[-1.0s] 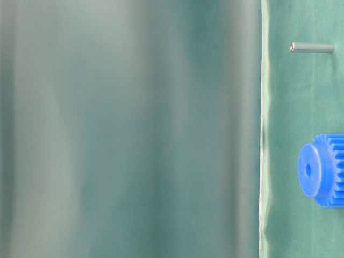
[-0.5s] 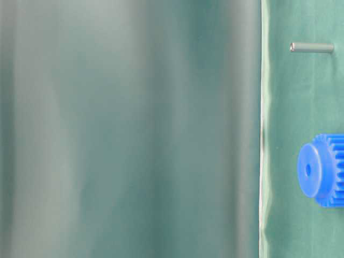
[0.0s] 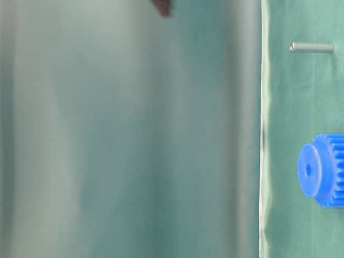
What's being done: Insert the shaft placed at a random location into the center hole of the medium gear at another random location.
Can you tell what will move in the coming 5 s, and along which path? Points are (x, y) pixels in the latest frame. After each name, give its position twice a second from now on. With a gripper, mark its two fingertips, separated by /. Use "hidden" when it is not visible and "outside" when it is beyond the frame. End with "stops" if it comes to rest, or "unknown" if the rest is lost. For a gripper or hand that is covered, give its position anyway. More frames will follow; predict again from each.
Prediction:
silver metal shaft: (312, 47) (312, 47) (312, 47) (311, 48) (309, 49) (254, 52) (252, 51) (251, 99) (257, 126) (264, 154) (274, 170)
black robot gripper: (167, 16)/(163, 13) (239, 33)/(229, 31) (296, 47)/(280, 43) (299, 53)/(286, 50) (292, 54)/(287, 53) (235, 57)/(232, 55) (234, 56)/(231, 54) (232, 104)/(229, 101) (238, 132)/(235, 129) (245, 160)/(241, 157) (254, 176)/(251, 173)

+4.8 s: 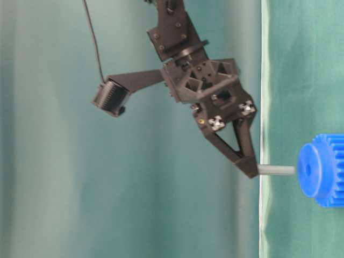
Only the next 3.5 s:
silver metal shaft: (274, 170) (276, 170) (275, 170) (274, 170) (297, 170) (309, 170) hidden hidden
black robot gripper: (253, 176)/(250, 173) (255, 177)/(252, 173) (254, 177)/(251, 174) (254, 177)/(250, 174) (277, 177)/(273, 174) (292, 177)/(288, 174) (301, 177)/(297, 174) (306, 180)/(295, 172)

